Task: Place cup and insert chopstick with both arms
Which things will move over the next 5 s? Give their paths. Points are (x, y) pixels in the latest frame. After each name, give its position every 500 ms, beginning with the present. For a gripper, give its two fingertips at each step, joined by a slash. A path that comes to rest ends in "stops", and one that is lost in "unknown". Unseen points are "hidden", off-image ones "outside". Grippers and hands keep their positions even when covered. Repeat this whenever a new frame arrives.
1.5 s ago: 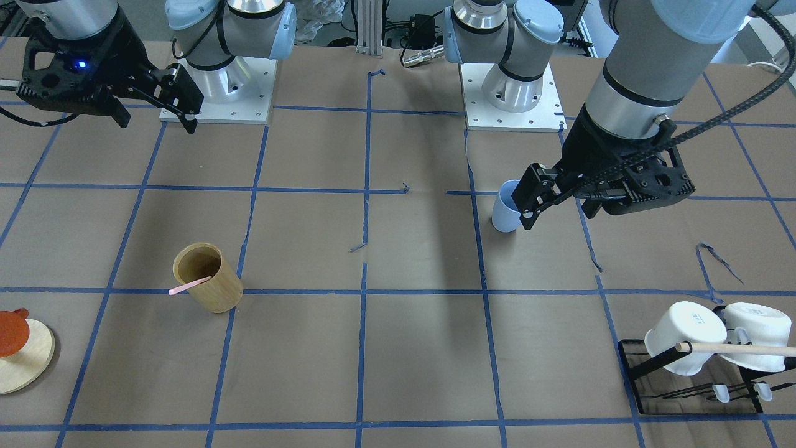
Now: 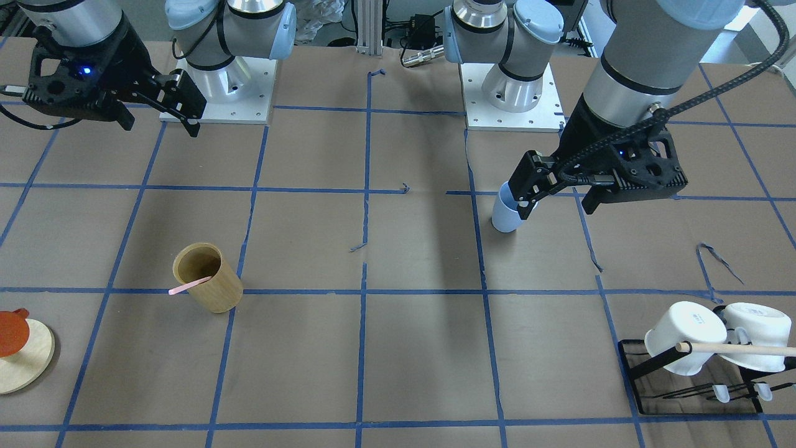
robot's left gripper: (584, 209)/(525, 215) (584, 202)/(525, 208) (584, 199)/(525, 205) (586, 190)/(526, 194) (575, 177)/(518, 176) (560, 174)/(514, 169) (564, 178)/(522, 173) (564, 189)/(523, 186) (563, 191)/(524, 189) (547, 194)/(524, 193) (540, 196)/(525, 195)
robot's right gripper: (195, 133)/(134, 127) (195, 133)/(135, 127) (195, 134)/(134, 127) (195, 134)/(134, 128) (189, 156)/(127, 150) (185, 222)/(124, 215) (190, 268)/(133, 262) (190, 288)/(140, 283) (195, 298)/(160, 296) (183, 301)/(170, 300) (170, 304)/(164, 304)

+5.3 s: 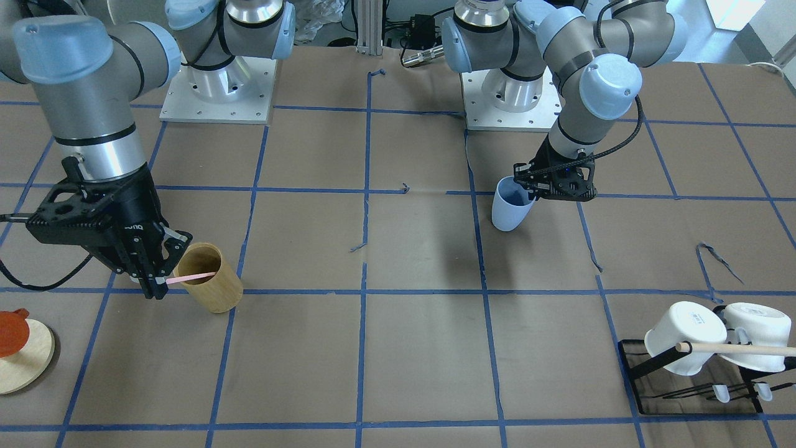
light blue cup: (512, 204) (459, 228) (405, 253) (377, 270) (371, 276) stops
pink chopstick: (194, 276) (167, 250) (141, 225) (141, 222) (142, 221) (143, 221) (165, 221) (247, 218) (331, 220) (360, 235) (370, 258)
robot's left gripper: (533, 197)/(531, 197) (493, 208)/(491, 208) (428, 242)/(426, 242) (396, 261)/(394, 261) (402, 263)/(380, 262) (472, 252)/(417, 245) (577, 212)/(520, 209) (602, 189)/(545, 190) (584, 187)/(526, 187) (574, 183)/(516, 184) (579, 176)/(520, 177)
robot's right gripper: (161, 296)/(155, 296) (119, 261)/(112, 260) (99, 246)/(92, 245) (98, 242)/(91, 241) (98, 242)/(91, 241) (100, 241)/(93, 241) (119, 240)/(111, 239) (232, 228)/(225, 228) (330, 215)/(323, 216) (362, 233)/(355, 234) (372, 257)/(365, 258)

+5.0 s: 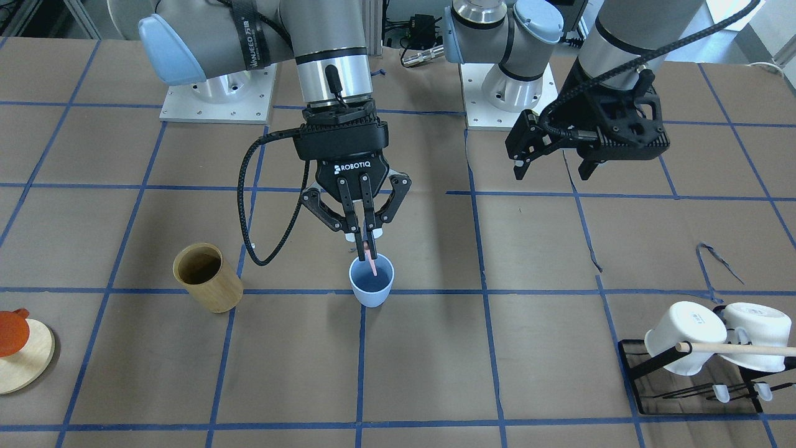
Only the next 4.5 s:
pink chopstick: (371, 260) (370, 270) (369, 279) (368, 289) stops
robot's left gripper: (580, 175)/(521, 176) (618, 159)/(555, 167) (600, 164)/(540, 167) (600, 164)/(541, 167) (600, 157)/(543, 161) (596, 159)/(540, 165) (599, 158)/(543, 164) (598, 158)/(542, 164) (599, 156)/(542, 161) (594, 164)/(539, 168)
robot's right gripper: (372, 258)/(365, 259) (365, 262)/(359, 263) (381, 257)/(344, 262) (366, 232)/(292, 237) (259, 191)/(188, 186) (228, 149)/(161, 142) (238, 151)/(175, 149) (239, 142)/(175, 142) (225, 147)/(161, 145) (210, 150)/(146, 146)

